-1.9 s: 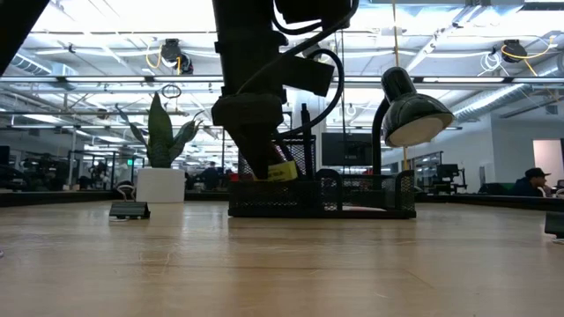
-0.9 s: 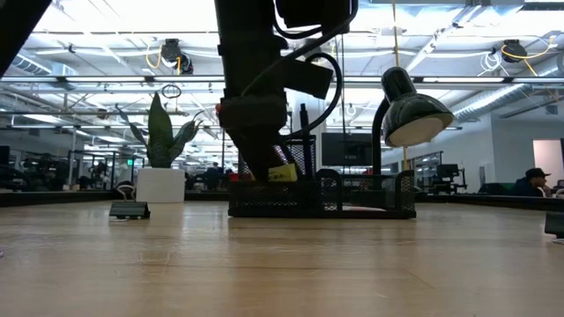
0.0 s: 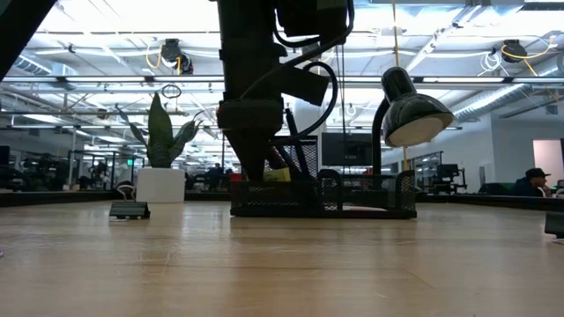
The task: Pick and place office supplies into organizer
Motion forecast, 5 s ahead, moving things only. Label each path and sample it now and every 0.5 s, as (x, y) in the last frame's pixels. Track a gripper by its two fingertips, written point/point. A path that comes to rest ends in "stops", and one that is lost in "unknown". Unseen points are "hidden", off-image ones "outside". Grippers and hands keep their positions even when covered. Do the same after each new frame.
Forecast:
small yellow box: (269, 179) (266, 179) (267, 180) (267, 180) (266, 180) (268, 178) (271, 173) (274, 165) stops
black robot gripper: (257, 185)/(262, 182) (254, 185)/(260, 182) (257, 185)/(261, 182) (256, 185)/(260, 183) (256, 186)/(260, 183) (258, 184)/(262, 182) (261, 179)/(264, 176) (263, 170)/(267, 168) stops

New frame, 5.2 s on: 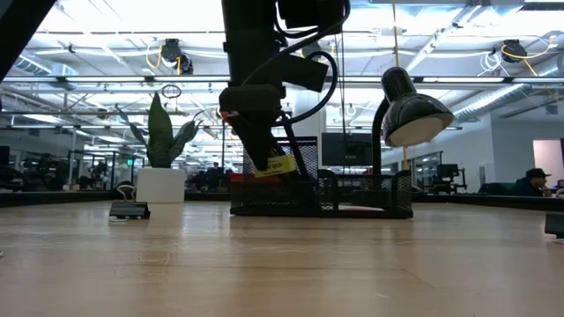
small yellow box: (274, 166) (279, 159) (279, 158) (276, 158) (261, 161) (263, 154) (272, 147) (284, 143) (286, 145) (286, 149) (282, 148)
black robot gripper: (262, 170)/(266, 168) (268, 165)/(270, 163) (271, 165)/(271, 162) (266, 164)/(268, 162) (249, 165)/(254, 163) (250, 158)/(255, 157) (259, 153)/(264, 151) (272, 149)/(275, 148) (273, 151)/(277, 150) stops

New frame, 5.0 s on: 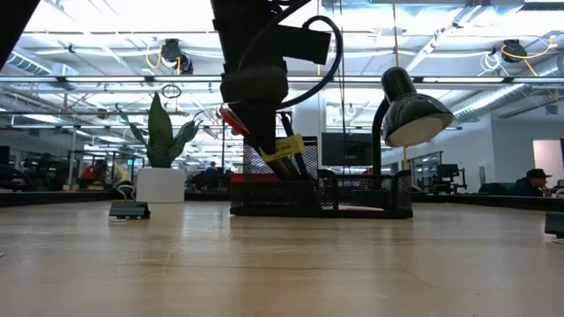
small yellow box: (282, 148) (264, 163) (263, 164) (262, 168) (258, 183) (255, 199) stops
black robot gripper: (270, 154)/(273, 152) (250, 170)/(256, 167) (250, 170)/(255, 168) (249, 172)/(252, 170) (241, 176)/(241, 172) (234, 180)/(230, 174) (209, 98)/(196, 95) (115, 23)/(106, 22) outside outside outside

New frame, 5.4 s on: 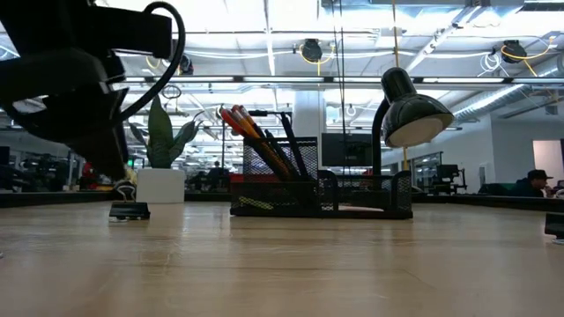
black binder clip: (130, 209) (130, 209) (130, 209) (130, 209) (131, 209) (135, 203) (144, 189) (221, 90) (278, 59) (298, 105) (303, 144)
black robot gripper: (117, 181)/(125, 178) (118, 191)/(130, 178) (120, 198)/(133, 182) (124, 203)/(134, 191) (127, 208)/(134, 201) (133, 204)/(139, 199) (143, 187)/(148, 181) (219, 87)/(223, 84) (275, 56)/(280, 54) (295, 102)/(299, 100) (300, 142)/(304, 139)

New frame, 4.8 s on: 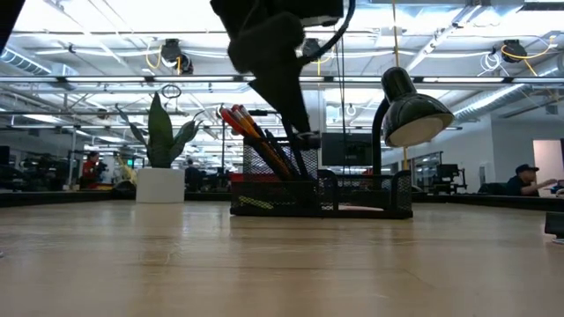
small yellow box: (255, 199) (255, 199) (255, 199) (255, 199) (256, 199) (261, 199) (267, 199) (272, 199) stops
black binder clip: (305, 140) (300, 151) (293, 167) (294, 182) (295, 186) (297, 188) (300, 191) (302, 194) (303, 197) stops
black mesh desk organizer: (316, 185) (316, 185) (316, 185) (316, 185) (317, 185) (321, 185) (326, 185) stops
orange pencil: (267, 152) (267, 152) (266, 153) (266, 155) (268, 155) (272, 155) hidden hidden hidden hidden (280, 108)
red-capped pen: (260, 154) (260, 154) (260, 154) (260, 154) (262, 154) (267, 153) (271, 152) stops
black pen: (299, 158) (299, 158) (299, 158) (299, 158) (299, 158) (299, 159) (300, 160) (300, 160) (301, 160) (306, 160) (316, 159)
black robot gripper: (302, 137)/(306, 135) (298, 149)/(301, 145) (292, 165)/(296, 162) (292, 180)/(295, 176) (292, 184)/(296, 181) (294, 187)/(298, 183) (297, 189)/(301, 186) (301, 192)/(304, 188) (306, 194)/(306, 189) (308, 173)/(303, 169) (305, 123)/(297, 120)

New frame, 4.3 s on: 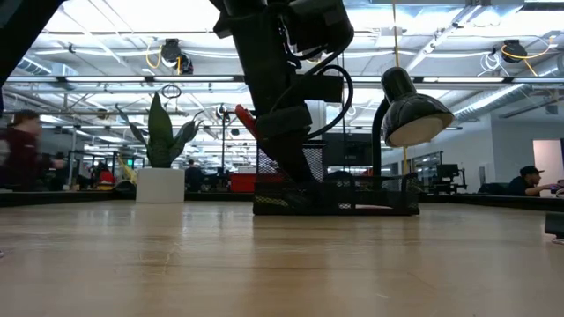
orange pencil: hidden hidden (281, 103) (281, 121) (281, 140) (281, 151) stops
black pen: (301, 160) (312, 159) (322, 158) stops
black robot gripper: (309, 194)/(306, 188) (307, 143)/(299, 139) (299, 98)/(290, 96) (291, 98)/(288, 94) (282, 99)/(287, 93) (274, 94)/(283, 85) (250, 26)/(256, 21) outside outside outside outside

